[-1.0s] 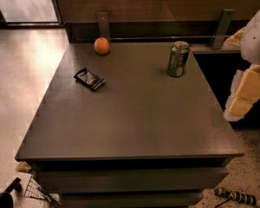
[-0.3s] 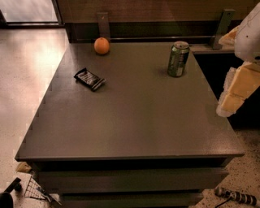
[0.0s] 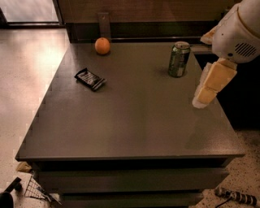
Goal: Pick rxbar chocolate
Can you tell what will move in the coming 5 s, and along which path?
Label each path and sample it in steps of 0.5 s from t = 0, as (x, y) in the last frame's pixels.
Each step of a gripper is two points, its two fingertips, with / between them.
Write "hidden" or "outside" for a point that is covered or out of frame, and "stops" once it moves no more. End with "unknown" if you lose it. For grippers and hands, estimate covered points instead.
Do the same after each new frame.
robot gripper: (197, 104)/(202, 39) (165, 93)/(183, 34) (136, 84)/(165, 33) (122, 71)/(157, 25) (115, 61)/(154, 16) (114, 61)/(153, 17) (108, 71)/(146, 32) (99, 82)/(134, 49) (87, 88)/(120, 58) (82, 92)/(114, 64) (77, 96)/(108, 70)

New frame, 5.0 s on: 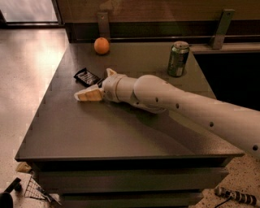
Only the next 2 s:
robot gripper: (77, 96)/(108, 70) (79, 91)/(101, 73) (84, 84)/(95, 76) stops

